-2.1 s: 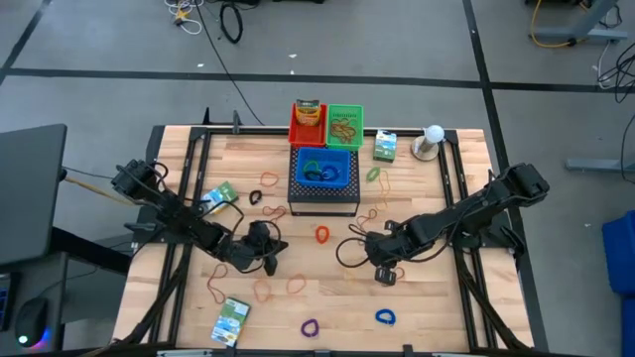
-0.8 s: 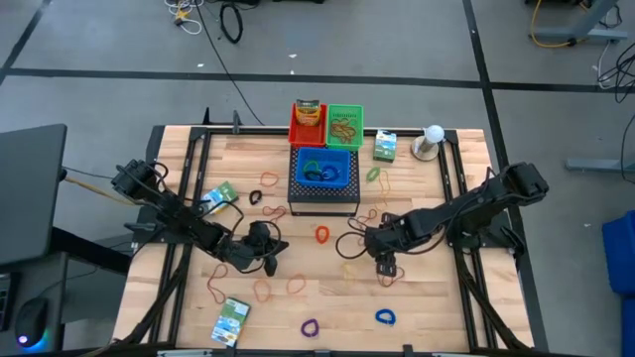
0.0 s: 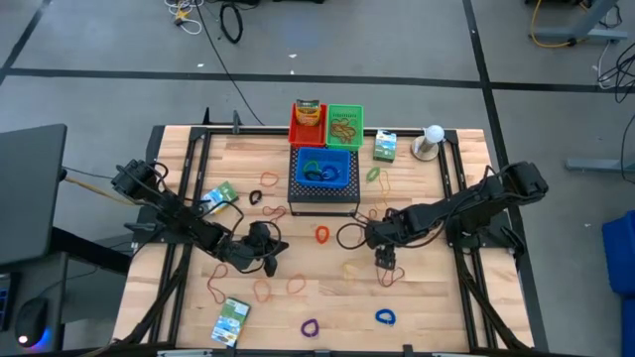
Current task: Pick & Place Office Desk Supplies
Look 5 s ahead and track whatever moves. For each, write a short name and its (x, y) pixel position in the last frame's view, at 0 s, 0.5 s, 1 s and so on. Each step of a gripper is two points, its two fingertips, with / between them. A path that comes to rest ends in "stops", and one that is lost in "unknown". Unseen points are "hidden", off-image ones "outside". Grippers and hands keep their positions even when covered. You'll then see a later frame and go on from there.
thin red rubber band: (391, 276) (391, 276) (390, 275) (389, 274) (388, 274) (360, 259) (341, 239) (332, 205) (337, 164) (339, 135) (341, 130)
robot's right gripper: (377, 254)/(381, 236) (383, 267)/(382, 249) (380, 270)/(378, 261) (379, 267)/(379, 267) (369, 262)/(369, 262) (357, 250)/(357, 250) (342, 229)/(342, 229) (336, 191)/(336, 191) (338, 141)/(338, 141) (339, 114)/(339, 114) (347, 96)/(347, 96)

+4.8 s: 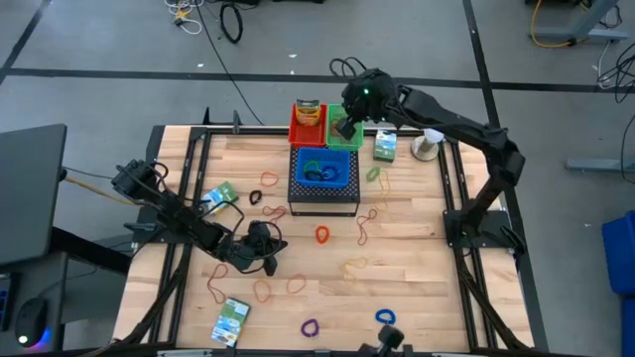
robot's left gripper: (288, 244)/(288, 245) (288, 244)/(288, 245) (287, 244)/(288, 244) (288, 235)/(288, 235) (283, 225)/(283, 225) (278, 230)/(279, 231) (278, 231)/(278, 231) (283, 244)/(283, 245) (304, 236)/(305, 238) (314, 233)/(322, 238) (313, 238)/(314, 238)
robot's right gripper: (344, 106)/(344, 106) (349, 97)/(349, 97) (345, 117)/(348, 113) (347, 120)/(353, 111) (345, 133)/(345, 132) (325, 174)/(325, 174) (360, 200)/(360, 200) (370, 216)/(370, 216) stops

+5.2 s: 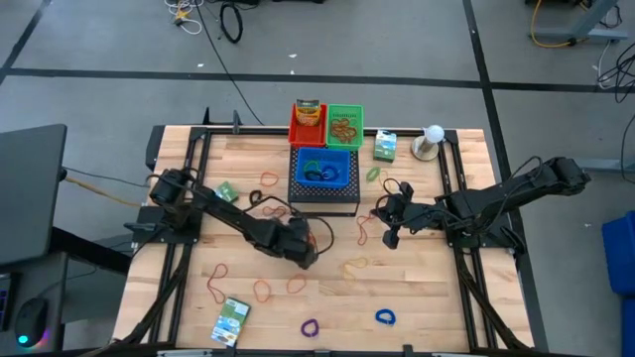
thick red hair tie: (312, 239) hidden hidden hidden (297, 215) (316, 155) (329, 165) (331, 173) stops
robot's left gripper: (301, 240)/(301, 240) (292, 241)/(298, 247) (292, 243)/(293, 244) (286, 240)/(287, 241) (295, 206)/(295, 207) (310, 148)/(311, 148) (324, 157)/(324, 157) (326, 165)/(328, 169) (332, 166)/(334, 172) (317, 140)/(317, 140) (293, 161)/(293, 161)
robot's right gripper: (371, 212)/(371, 212) (371, 212)/(371, 212) (371, 212)/(371, 212) (371, 212)/(371, 211) (371, 212)/(371, 211) (372, 205)/(373, 205) (373, 203)/(373, 203) stops

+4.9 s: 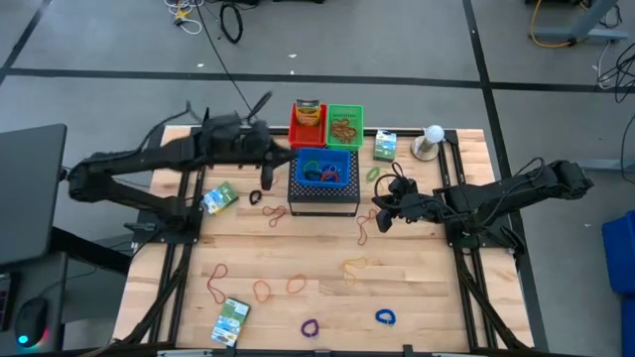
orange rubber band: (296, 284) (296, 284) (296, 284) (296, 284) (296, 284) (297, 284) (293, 277) (285, 262) (290, 242) (303, 236) (308, 235)
robot's left gripper: (299, 156)/(300, 156) (281, 182)/(281, 182) (276, 212)/(276, 213) (272, 244)/(272, 244) (279, 264)/(281, 267) (294, 275)/(297, 283) (290, 276)/(292, 279) (284, 255)/(284, 255) (293, 239)/(293, 239) (303, 235)/(303, 235) (307, 235)/(307, 235)
robot's right gripper: (372, 200)/(372, 199) (371, 203)/(372, 203) (354, 240)/(355, 239) (332, 264)/(335, 257) (349, 261)/(349, 257) (344, 259)/(344, 258) (339, 255)/(339, 254) (335, 254)/(335, 253) (318, 248)/(320, 245) (311, 238)/(317, 228) (309, 232)/(314, 223)

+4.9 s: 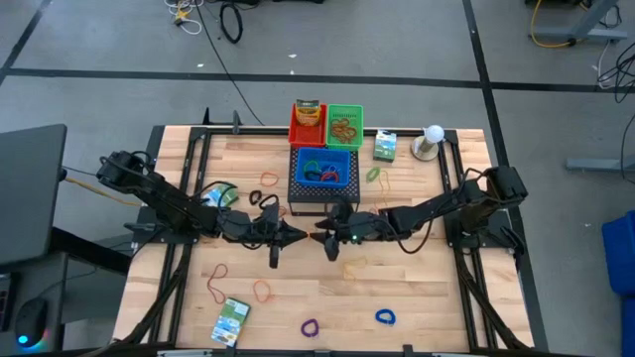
orange rubber band: (308, 235) (309, 234) (315, 224) (338, 195) (344, 141) (343, 128) stops
robot's left gripper: (307, 235)/(307, 235) (308, 232)/(308, 232) (301, 226)/(301, 231) (287, 223)/(287, 223) (278, 212)/(278, 212) stops
robot's right gripper: (309, 235)/(314, 225) (310, 229)/(312, 226) (314, 221)/(314, 221) (337, 193)/(337, 193) (359, 121)/(360, 121) (351, 112)/(351, 112) (353, 114)/(357, 111) (348, 115)/(362, 108) (339, 118)/(356, 114) (342, 107)/(348, 103) (328, 126)/(329, 125)

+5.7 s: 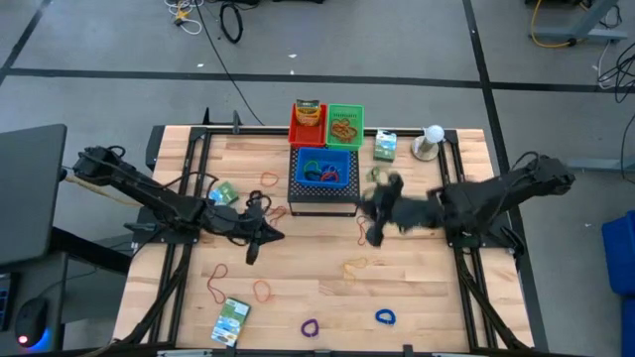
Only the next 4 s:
yellow rubber band: (354, 268) (354, 268) (354, 268) (354, 268) (354, 268) (353, 267) (351, 263) (342, 242) (319, 192)
robot's right gripper: (355, 204)/(355, 203) (358, 259)/(358, 258) (352, 270)/(353, 267) (348, 262)/(349, 252) (348, 266)/(348, 259) (348, 261)/(348, 261) (345, 256)/(345, 256) (342, 234)/(342, 234) (328, 184)/(328, 184)

